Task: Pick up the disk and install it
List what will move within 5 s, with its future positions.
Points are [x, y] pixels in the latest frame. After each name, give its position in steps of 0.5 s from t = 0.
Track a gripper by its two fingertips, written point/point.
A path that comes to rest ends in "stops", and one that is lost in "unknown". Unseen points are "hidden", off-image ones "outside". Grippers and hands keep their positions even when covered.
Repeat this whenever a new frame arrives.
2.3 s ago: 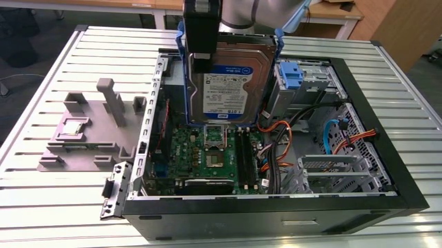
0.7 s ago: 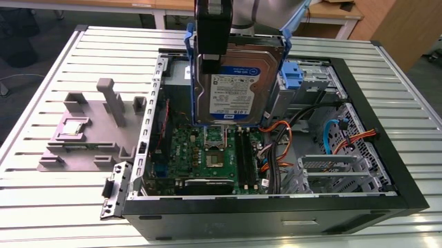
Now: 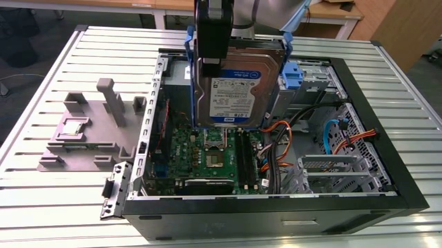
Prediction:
hard disk in blue caddy: [236, 84] [236, 87] [236, 91] [237, 94] [245, 96] [251, 97] [254, 98] [257, 99] [260, 100] [264, 100] [270, 100]
gripper: [211, 61]/[211, 75] [211, 64]/[211, 79] [211, 68]/[211, 83] [212, 71]/[211, 87] [217, 73]/[217, 88] [226, 74]/[226, 89] [233, 74]/[234, 90] [234, 75]/[236, 91] [235, 76]/[236, 92] [238, 77]/[240, 93] [246, 77]/[248, 93]

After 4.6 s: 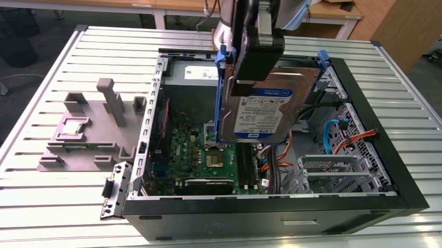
hard disk in blue caddy: [265, 100] [272, 100] [278, 101] [284, 101] [288, 102] [292, 102] [296, 102] [299, 102] [301, 104] [303, 107] [306, 109]
gripper: [240, 77]/[241, 93] [247, 77]/[249, 93] [253, 77]/[255, 93] [257, 77]/[260, 93] [262, 78]/[264, 93] [266, 78]/[270, 93] [271, 78]/[275, 93] [274, 78]/[278, 94] [276, 80]/[279, 96] [277, 84]/[281, 100] [280, 86]/[284, 103]

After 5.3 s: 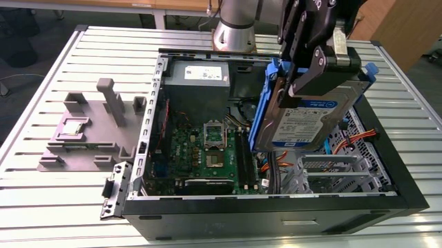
hard disk in blue caddy: [308, 110] [312, 111] [316, 112] [317, 112] [318, 112] [320, 112] [321, 112] [327, 113] [332, 114] [336, 115] [339, 115]
gripper: [283, 87]/[287, 104] [287, 88]/[292, 105] [290, 89]/[295, 105] [291, 89]/[296, 105] [291, 89]/[296, 105] [293, 89]/[298, 105] [296, 90]/[301, 106] [301, 91]/[306, 107] [307, 92]/[312, 108] [312, 93]/[318, 109] [315, 93]/[322, 109]

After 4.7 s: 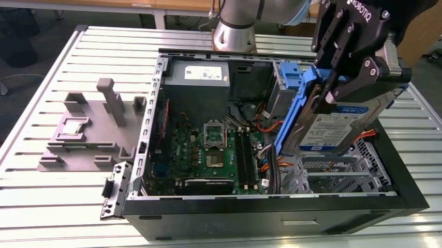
hard disk in blue caddy: [338, 115] [340, 116] [343, 116] [347, 117] [349, 118] [354, 119] [359, 121] [363, 122] [366, 124] [370, 126] [371, 128]
gripper: [314, 93]/[320, 109] [316, 94]/[323, 110] [319, 94]/[326, 110] [322, 95]/[329, 111] [324, 96]/[331, 112] [328, 97]/[335, 113] [334, 99]/[341, 115] [340, 101]/[348, 117] [345, 103]/[353, 119] [347, 105]/[355, 121] [347, 107]/[355, 123]

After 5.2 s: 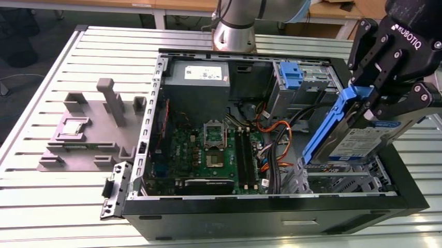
hard disk in blue caddy: [371, 128] [371, 130] [371, 131] [369, 133] [369, 134] [369, 135] [368, 136] [368, 138] stops
gripper: [347, 107]/[355, 123] [348, 108]/[356, 124] [347, 110]/[355, 126] [346, 112]/[353, 128] [345, 113]/[353, 129] [344, 114]/[352, 131] [344, 116]/[351, 132] [344, 117]/[351, 133] [343, 118]/[351, 134] stops

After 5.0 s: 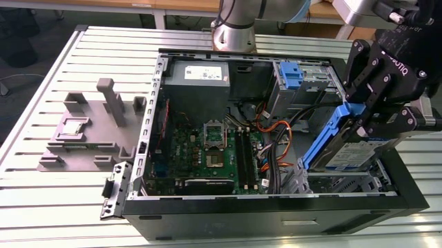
hard disk in blue caddy: [366, 141] [366, 141] [365, 142] [365, 143] [364, 145] [363, 146] [362, 147] [361, 148] [360, 149] stops
gripper: [342, 122]/[350, 138] [342, 123]/[349, 139] [341, 124]/[349, 140] [341, 125]/[348, 141] [340, 126]/[347, 143] [340, 128]/[347, 144] [339, 129]/[346, 145] [338, 131]/[345, 147] [337, 132]/[344, 148] [337, 134]/[343, 150] [336, 135]/[342, 151]

